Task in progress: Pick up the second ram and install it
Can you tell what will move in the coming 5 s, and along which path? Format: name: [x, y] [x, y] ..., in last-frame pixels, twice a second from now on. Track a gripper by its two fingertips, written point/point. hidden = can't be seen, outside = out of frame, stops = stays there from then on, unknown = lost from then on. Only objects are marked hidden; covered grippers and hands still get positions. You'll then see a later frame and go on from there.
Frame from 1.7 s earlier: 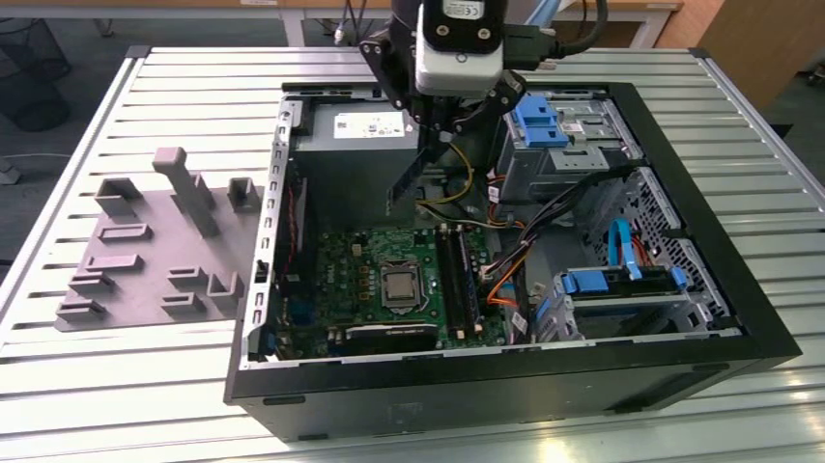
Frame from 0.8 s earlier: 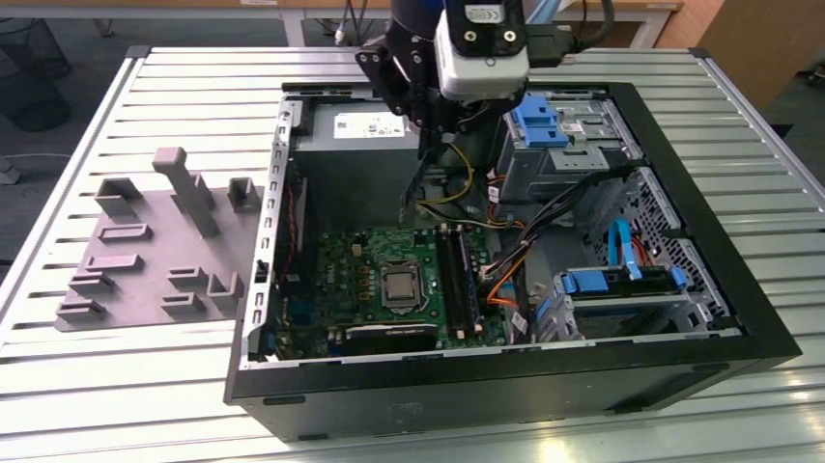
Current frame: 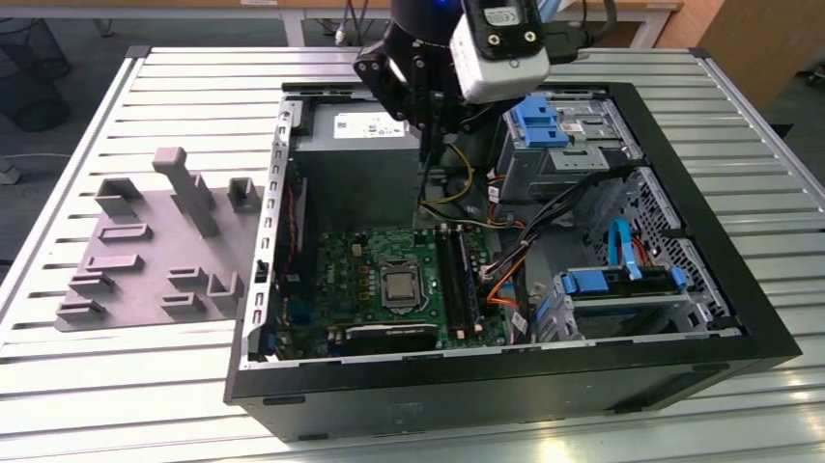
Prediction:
RAM stick: [431, 167] [432, 169] [433, 171] [434, 173] [435, 174] [436, 177] [438, 182] [439, 187] [441, 193] [442, 198] [443, 202]
gripper: [434, 174]/[429, 173] [434, 175]/[429, 174] [434, 175]/[429, 175] [434, 176]/[429, 176] [434, 176]/[429, 176] [436, 179]/[432, 179] [440, 183]/[435, 183] [441, 186]/[437, 186] [441, 190]/[437, 190] [441, 196]/[437, 196] [441, 201]/[437, 201]

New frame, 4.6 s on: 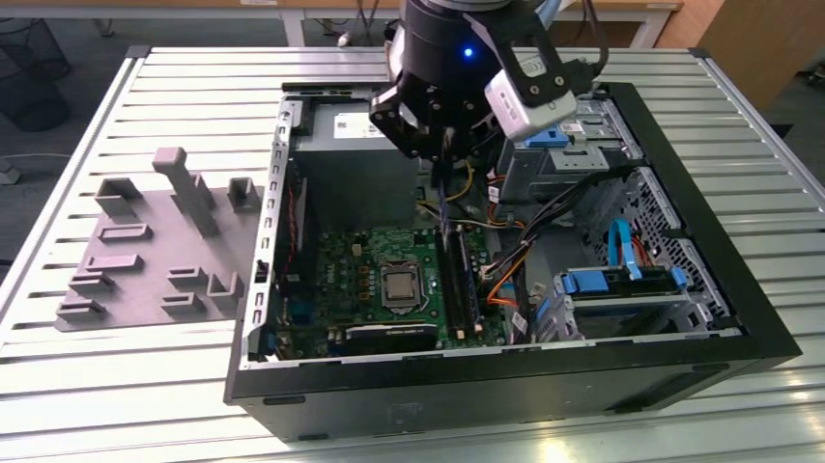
RAM stick: [442, 199] [443, 202] [443, 205] [443, 207] [443, 209] [443, 213] [443, 218] [442, 224] [443, 230] [443, 236] [443, 240]
gripper: [441, 197]/[437, 197] [441, 201]/[437, 201] [441, 201]/[437, 201] [441, 201]/[437, 201] [441, 204]/[437, 204] [440, 210]/[436, 210] [440, 214]/[436, 215] [440, 220]/[436, 220] [441, 225]/[437, 226] [440, 230]/[437, 231] [440, 235]/[436, 235]

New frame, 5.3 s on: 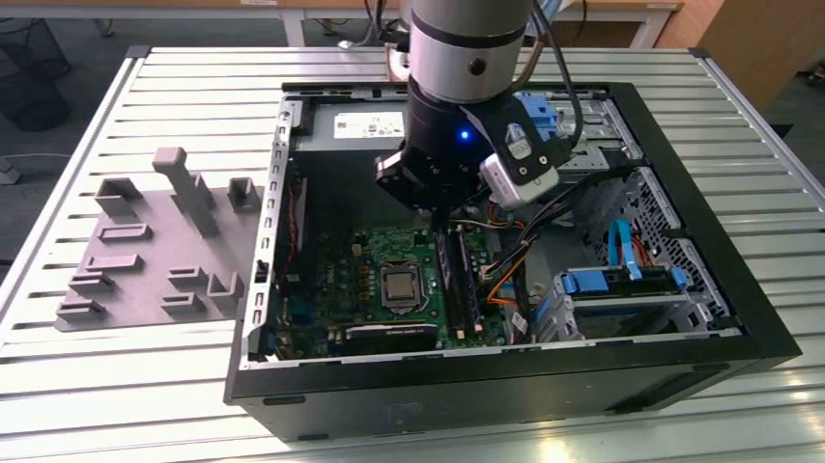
RAM stick: [443, 242] [444, 245] [445, 248] [447, 250] [448, 252] [450, 254] [451, 256] stops
gripper: [440, 238]/[436, 238] [441, 241]/[437, 242] [441, 242]/[438, 242] [445, 244]/[441, 245] [445, 249]/[442, 249] [449, 253]/[446, 253] [450, 253]/[447, 254] [450, 255]/[446, 256] stops

